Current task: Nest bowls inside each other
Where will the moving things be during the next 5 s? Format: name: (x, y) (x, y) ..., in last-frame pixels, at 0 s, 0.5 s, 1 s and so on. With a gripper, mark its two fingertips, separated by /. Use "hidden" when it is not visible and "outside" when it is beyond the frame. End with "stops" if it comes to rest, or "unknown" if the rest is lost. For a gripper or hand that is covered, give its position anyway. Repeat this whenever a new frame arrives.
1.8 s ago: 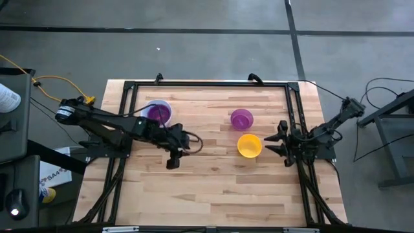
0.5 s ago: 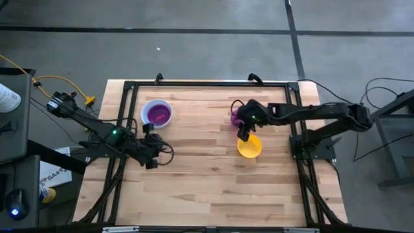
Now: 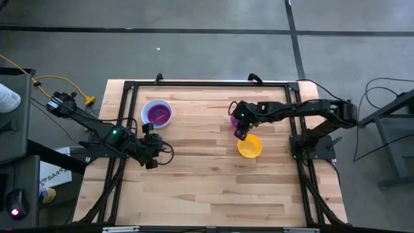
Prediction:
purple bowl: (242, 119) (242, 119) (242, 119) (242, 119) (242, 119) (233, 118) (225, 117) (211, 117) (189, 119) (184, 131) (182, 147)
robot's left gripper: (165, 143)/(166, 148) (165, 143)/(166, 148) (165, 143)/(166, 148) (165, 143)/(166, 149) (165, 143)/(166, 149) (165, 143)/(166, 149) (165, 144)/(165, 150) (159, 153)/(159, 157) (151, 163)/(151, 166) (150, 156)/(150, 159) (151, 157)/(151, 160)
robot's right gripper: (235, 128)/(237, 124) (234, 129)/(236, 125) (235, 130)/(237, 126) (235, 130)/(237, 126) (236, 129)/(237, 128) (236, 128)/(236, 128) (230, 129)/(230, 129) (217, 130)/(217, 130) (192, 131)/(192, 131) (190, 137)/(190, 137) (191, 157)/(191, 156)

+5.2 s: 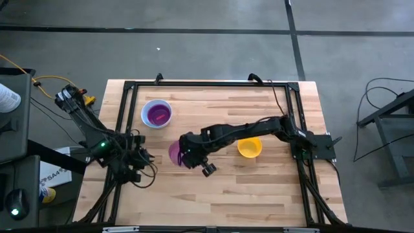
purple bowl: (181, 153) (180, 163) (179, 166) (179, 166) (179, 165) (180, 163) (181, 163) (181, 165) stops
robot's left gripper: (154, 158)/(154, 161) (162, 158)/(161, 161) (165, 161)/(164, 163) (167, 162)/(166, 165) (173, 163)/(171, 165) (171, 163)/(169, 166) (168, 168)/(166, 170) (171, 167)/(169, 169) (171, 169)/(168, 172) stops
robot's right gripper: (190, 164)/(190, 164) (190, 174)/(190, 174) stops

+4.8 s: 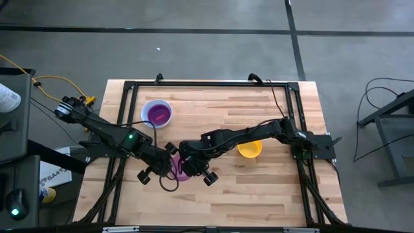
purple bowl: (182, 167) (182, 166) (182, 166) (180, 164) (180, 162) (180, 159) (174, 148) (167, 130) (160, 116) stops
robot's left gripper: (169, 171)/(169, 171) (169, 170)/(169, 170) (169, 170)/(169, 170) (170, 170)/(170, 170) (169, 169)/(169, 169) (169, 168)/(169, 168) (165, 162)/(165, 162) (160, 143)/(160, 143) (156, 126)/(156, 126) (156, 121)/(156, 121) (157, 122)/(157, 122)
robot's right gripper: (190, 175)/(190, 175) (190, 175)/(190, 175) (190, 176)/(190, 175) (190, 176)/(187, 172) (189, 175)/(185, 168) (189, 174)/(184, 166) (194, 155)/(190, 147) (205, 149)/(202, 140) (207, 154)/(204, 146) stops

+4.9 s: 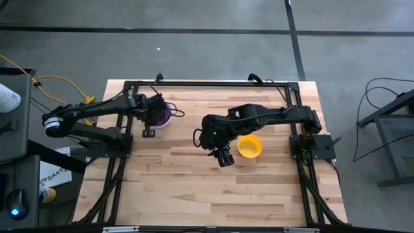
robot's left gripper: (156, 121)/(156, 121) (159, 122)/(159, 123) (158, 119)/(158, 123) (161, 117)/(161, 120) (169, 133)/(168, 137) (170, 147)/(169, 151) (165, 154)/(165, 159) (163, 162)/(162, 166) stops
robot's right gripper: (208, 156)/(205, 148) (210, 158)/(207, 150) (210, 159)/(207, 151) (213, 156)/(210, 148) (225, 157)/(224, 149) (228, 150)/(231, 143) (230, 150)/(234, 144) (236, 159)/(242, 154) (234, 155)/(239, 150) (235, 151)/(240, 147) (235, 151)/(239, 148)

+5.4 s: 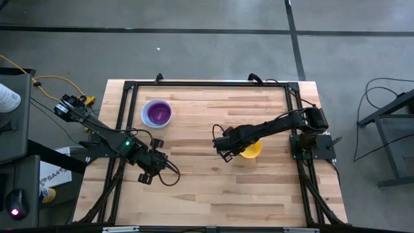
yellow bowl: (250, 146) (250, 146) (250, 146) (249, 145) (242, 144) (234, 143) (224, 133) (220, 136) (214, 148) (207, 158) (205, 161)
robot's left gripper: (162, 163)/(161, 167) (162, 163)/(161, 167) (162, 163)/(161, 167) (162, 163)/(161, 167) (162, 163)/(161, 167) (162, 163)/(161, 167) (165, 158)/(164, 162) (167, 146)/(167, 150) (176, 145)/(175, 149) (182, 149)/(180, 153) (187, 150)/(185, 153)
robot's right gripper: (235, 149)/(236, 147) (235, 150)/(237, 149) (234, 150)/(238, 148) (235, 150)/(238, 148) (236, 148)/(236, 148) (231, 154)/(231, 154) (217, 146)/(217, 146) (220, 146)/(220, 146) (218, 160)/(218, 160) (216, 169)/(216, 169) (213, 173)/(213, 173)

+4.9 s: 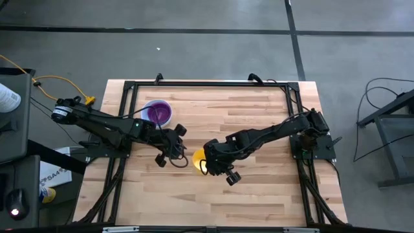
yellow bowl: (205, 161) (204, 162) (204, 164) (203, 164) (201, 165) (199, 165) (198, 165) (197, 165) (197, 161) (196, 160) (198, 156)
robot's left gripper: (186, 149)/(184, 152) (189, 155)/(186, 158) (188, 161)/(184, 163) (189, 163)/(186, 166) (190, 164)/(186, 166) (191, 164)/(187, 166) (190, 164)/(188, 165) stops
robot's right gripper: (213, 172)/(213, 172) (212, 174)/(212, 174) (213, 175)/(213, 175) (215, 174)/(215, 174) (213, 174)/(213, 174) (210, 174)/(210, 174) (211, 174)/(211, 174) (208, 173)/(208, 173) (207, 172)/(204, 169) (205, 170)/(201, 166) (204, 168)/(200, 163)

